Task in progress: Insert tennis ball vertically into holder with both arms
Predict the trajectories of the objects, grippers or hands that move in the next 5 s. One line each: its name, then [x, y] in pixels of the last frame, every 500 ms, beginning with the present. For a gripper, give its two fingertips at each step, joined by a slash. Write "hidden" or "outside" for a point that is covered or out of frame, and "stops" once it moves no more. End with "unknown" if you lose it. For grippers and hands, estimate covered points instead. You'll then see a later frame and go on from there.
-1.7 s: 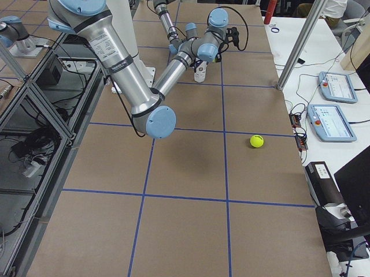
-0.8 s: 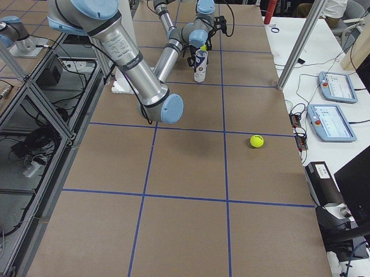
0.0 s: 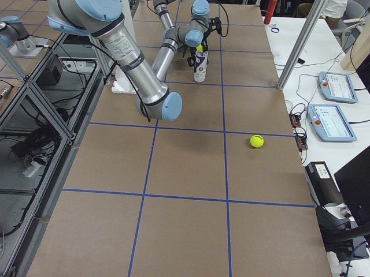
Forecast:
yellow tennis ball: [201, 48] [200, 57] [200, 66] [199, 74] stops
robot's right gripper: [202, 42]/[204, 51] [203, 42]/[205, 51] [203, 42]/[206, 51] [205, 40]/[207, 51] [204, 39]/[207, 51] [205, 39]/[207, 51] [205, 40]/[208, 52] [220, 50]/[222, 63] [242, 76]/[244, 88] [258, 109]/[263, 121] [259, 125]/[264, 137]

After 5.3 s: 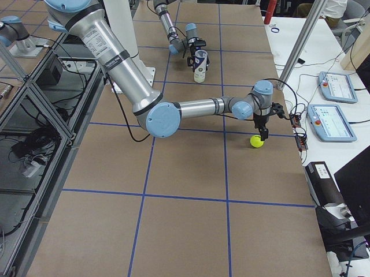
yellow tennis ball: [257, 141] [257, 141] [258, 140] [259, 138] [261, 137] [265, 113] [247, 76] [230, 57] [218, 49] [211, 47] [206, 47]
robot's right gripper: [257, 128]/[263, 140] [255, 132]/[261, 143] [254, 135]/[260, 146] [254, 136]/[259, 147] [257, 135]/[261, 143] [265, 111]/[269, 120] [245, 70]/[246, 79] [226, 49]/[227, 57] [216, 45]/[217, 53] [210, 42]/[211, 50] [205, 43]/[206, 51]

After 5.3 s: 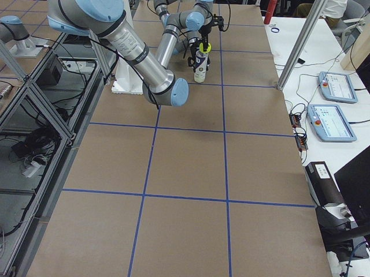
yellow tennis ball: [205, 47] [204, 48] [203, 54] [203, 61] [202, 68] stops
robot's left gripper: [207, 71]/[195, 73] [207, 71]/[195, 73] [207, 71]/[195, 73] [207, 71]/[196, 72] [208, 70]/[196, 72] [207, 70]/[196, 71] [207, 69]/[195, 71] [207, 68]/[195, 70] [205, 66]/[194, 68] [202, 60]/[191, 61] [207, 50]/[196, 52]
robot's right gripper: [204, 44]/[205, 51] [203, 45]/[204, 52] [202, 41]/[203, 51] [201, 40]/[203, 50] [201, 39]/[202, 50] [201, 40]/[202, 51] [200, 40]/[202, 51] [201, 41]/[202, 52] [201, 41]/[203, 52] [201, 42]/[203, 53] [204, 48]/[205, 59]

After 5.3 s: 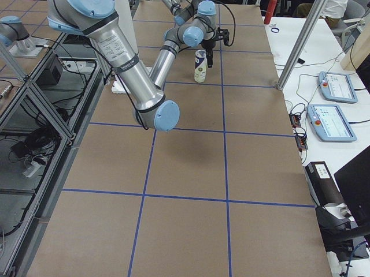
robot's left gripper: [214, 42]/[204, 45] [224, 31]/[217, 36] [228, 21]/[223, 27] [226, 8]/[224, 14] outside/[222, 4] outside/[219, 1] outside outside stops
robot's right gripper: [209, 55]/[210, 67] [220, 75]/[221, 88] [229, 88]/[231, 102] [230, 104]/[233, 118] [224, 121]/[229, 137] [219, 144]/[222, 160] [217, 160]/[217, 178] [213, 169]/[213, 189] [211, 172]/[211, 192] stops

